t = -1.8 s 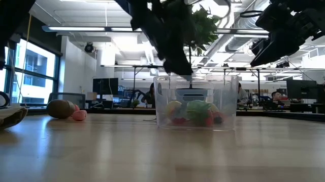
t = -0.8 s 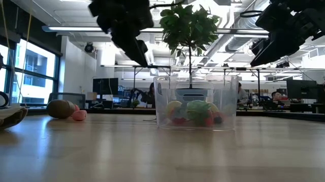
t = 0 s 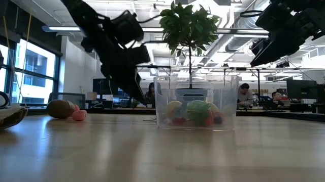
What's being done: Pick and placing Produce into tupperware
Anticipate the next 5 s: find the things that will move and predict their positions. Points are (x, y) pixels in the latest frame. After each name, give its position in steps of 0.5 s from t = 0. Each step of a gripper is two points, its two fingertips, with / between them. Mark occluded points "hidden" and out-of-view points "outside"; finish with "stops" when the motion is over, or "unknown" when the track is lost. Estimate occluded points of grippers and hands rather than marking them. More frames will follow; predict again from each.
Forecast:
small dark fruit with thin stem: (157, 119) (157, 119) (157, 119) (157, 119) (157, 119) (157, 119) (157, 119) (157, 119) (155, 119) (158, 87) (165, 59)
robot's left gripper: (145, 102)/(143, 101) (156, 101)/(153, 102) (162, 112)/(160, 113) (161, 116)/(159, 118) (161, 116)/(158, 118) (162, 120)/(159, 121) (162, 121)/(160, 122) (162, 121)/(160, 122) (160, 120)/(159, 121) (156, 96)/(156, 95) (170, 59)/(170, 58)

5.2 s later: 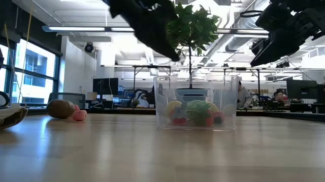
small dark fruit with thin stem: (175, 57) (187, 84) (189, 96) hidden hidden hidden hidden hidden hidden hidden hidden
robot's left gripper: (178, 61)/(177, 60) (190, 87)/(189, 87) (192, 101)/(191, 101) (192, 102)/(191, 103) (192, 100)/(191, 100) (159, 72)/(158, 71) (120, 69)/(118, 69) (89, 98)/(87, 98) (89, 99)/(84, 99) (85, 108)/(78, 107) (84, 119)/(77, 118)

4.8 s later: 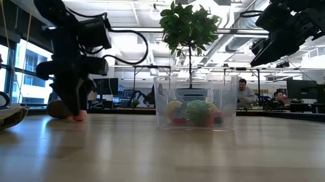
small pink fruit: (79, 115) (80, 115) (80, 115) (85, 114) (112, 99) (153, 64) (178, 61) (189, 89) (186, 93) (186, 104) hidden
robot's left gripper: (83, 116)/(76, 115) (84, 120)/(77, 119) (83, 120)/(79, 120) (84, 119)/(82, 120) (114, 107)/(113, 107) (159, 58)/(159, 57) (184, 65)/(184, 64) (193, 93)/(192, 93) (189, 96)/(188, 96) (189, 97)/(188, 96) (182, 89)/(179, 88)

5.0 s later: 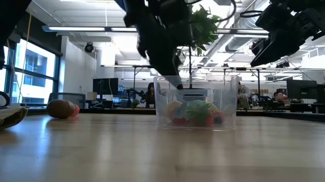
robot's left gripper: (182, 89)/(179, 88) (135, 66)/(134, 63) (98, 48)/(98, 46) (75, 85)/(78, 82) (68, 92)/(72, 91) (61, 95)/(70, 94) (56, 103)/(67, 105) (57, 110)/(68, 114) (59, 112)/(69, 115) (57, 118)/(67, 121) (58, 119)/(67, 120)

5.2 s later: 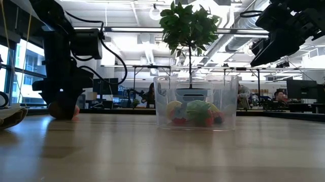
brown kiwi: (61, 110) (75, 99) (116, 63) (161, 49) (173, 79) (186, 108) stops
robot's left gripper: (58, 118)/(68, 120) (68, 112)/(78, 115) (117, 68)/(124, 66) (172, 55)/(176, 51) (193, 84)/(195, 82) (188, 85)/(190, 84) (171, 85)/(174, 83) (132, 59)/(134, 58) (86, 70)/(94, 70) (64, 91)/(75, 91) (65, 101)/(76, 100)

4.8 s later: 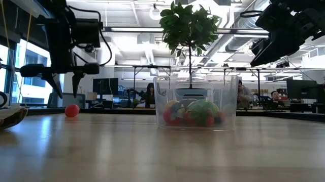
round red fruit: (72, 111) (75, 111) (76, 111) (76, 111) (77, 111) (76, 111) (74, 111) (73, 111) (76, 110) (105, 84) (146, 57)
robot's left gripper: (62, 98)/(74, 97) (72, 105)/(82, 104) (69, 107)/(84, 106) (68, 108)/(90, 105) (65, 116)/(87, 114) (66, 117)/(81, 116) (66, 116)/(80, 116) (66, 116)/(80, 116) (66, 116)/(79, 116) (97, 94)/(107, 92) (143, 47)/(149, 43)

